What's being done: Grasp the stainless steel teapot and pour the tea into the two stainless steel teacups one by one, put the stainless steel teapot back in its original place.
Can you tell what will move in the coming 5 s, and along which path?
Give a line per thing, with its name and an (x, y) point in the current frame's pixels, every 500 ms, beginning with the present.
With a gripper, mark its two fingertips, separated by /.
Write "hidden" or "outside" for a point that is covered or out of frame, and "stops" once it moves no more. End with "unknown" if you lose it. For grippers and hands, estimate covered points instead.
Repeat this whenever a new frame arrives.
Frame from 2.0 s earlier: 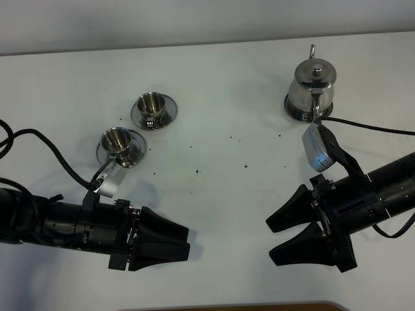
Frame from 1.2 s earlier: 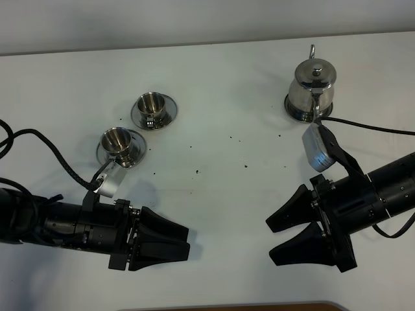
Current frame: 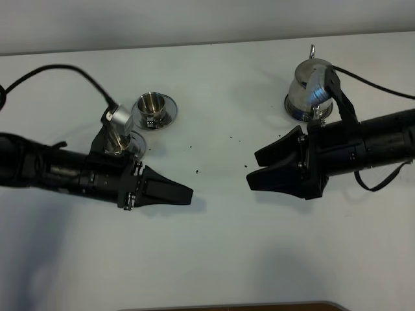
left gripper: (193, 194)/(191, 200) (173, 167)/(157, 175) (75, 143)/(67, 169) outside outside outside outside outside outside outside outside
right gripper: (257, 159)/(249, 182) (292, 139)/(276, 164) (306, 124)/(285, 150) (308, 121)/(286, 146) (309, 120)/(286, 145) (307, 116)/(284, 140) (304, 112)/(280, 133) (301, 108)/(277, 127) (269, 81)/(243, 95) (314, 87)/(276, 90) (322, 99)/(285, 103)

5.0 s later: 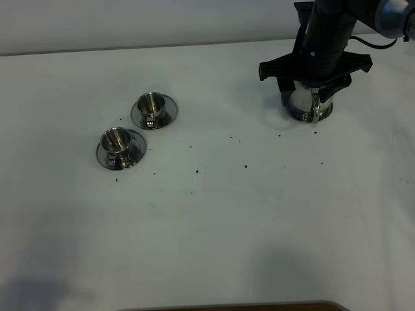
right gripper: (322, 100)/(285, 104) (327, 103)/(290, 107) (328, 107)/(291, 110) (330, 106)/(294, 108) (331, 106)/(301, 109) (331, 106)/(306, 109) (329, 107)/(306, 110) (325, 110)/(303, 112) (322, 112)/(300, 113) (326, 107)/(301, 108) (327, 100)/(297, 104)

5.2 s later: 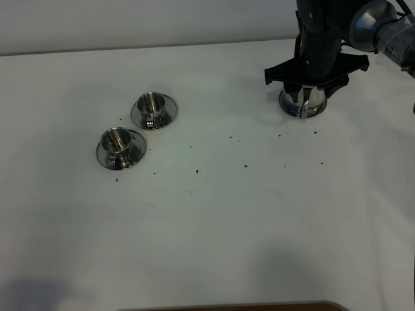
stainless steel teapot: (306, 83) (304, 81) (305, 80) (305, 80) (306, 80) (304, 79) (302, 77) (299, 76) (294, 74) (289, 72) (278, 67)
right gripper: (327, 98)/(296, 102) (319, 102)/(299, 104) (315, 104)/(305, 106) (318, 104)/(308, 106) (322, 104)/(312, 106) (321, 103)/(312, 105) (319, 102)/(312, 104) (317, 100)/(311, 103) (315, 97)/(309, 100) (312, 93)/(306, 96) (302, 89)/(296, 92)

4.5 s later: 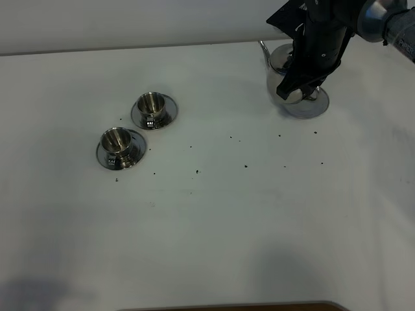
stainless steel teapot: (289, 71) (278, 67) (267, 63) (246, 64) (211, 73) (206, 81) (201, 89) (196, 95) (195, 92) (195, 90) (194, 89)
right gripper: (311, 93)/(305, 95) (301, 89)/(296, 91) (292, 85)/(286, 88) (273, 86)/(267, 88) (244, 91)/(239, 95) (238, 96)/(233, 100) (232, 100)/(228, 105) (226, 103)/(223, 108) (224, 98)/(221, 104) (221, 94)/(219, 99) (220, 91)/(218, 96)

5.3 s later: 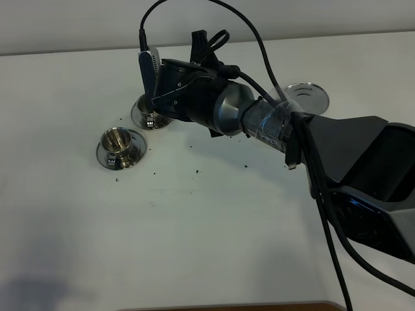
stainless steel teapot: (194, 90) (193, 91) (193, 91) (191, 89) (191, 85) (192, 82) (192, 79) (192, 79) (191, 78) (191, 78) (188, 79)
right gripper: (220, 90)/(217, 95) (219, 87)/(217, 92) (219, 83)/(217, 88) (218, 77)/(215, 82) (217, 71)/(214, 76) (216, 67)/(214, 72) (216, 63)/(213, 68) (215, 62)/(213, 67) (215, 61)/(212, 66) (215, 62)/(212, 67) (215, 69)/(212, 75)

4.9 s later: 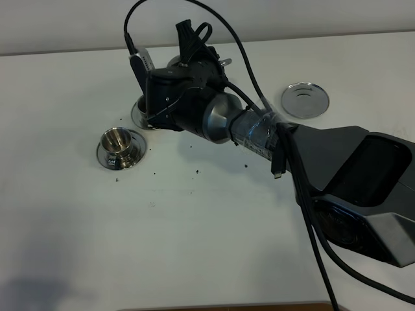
stainless steel teapot: (189, 78) (184, 83) (168, 93) (174, 93) (179, 93) (167, 97) (145, 108) (149, 121) (154, 132) (156, 131) (156, 127)
right gripper: (215, 67)/(213, 72) (214, 78)/(211, 83) (200, 95)/(197, 100) (205, 100)/(201, 105) (210, 100)/(206, 106) (198, 103)/(195, 108) (177, 111)/(174, 116) (181, 121)/(178, 126) (185, 128)/(182, 133) (187, 123)/(184, 128) (185, 118)/(183, 123)

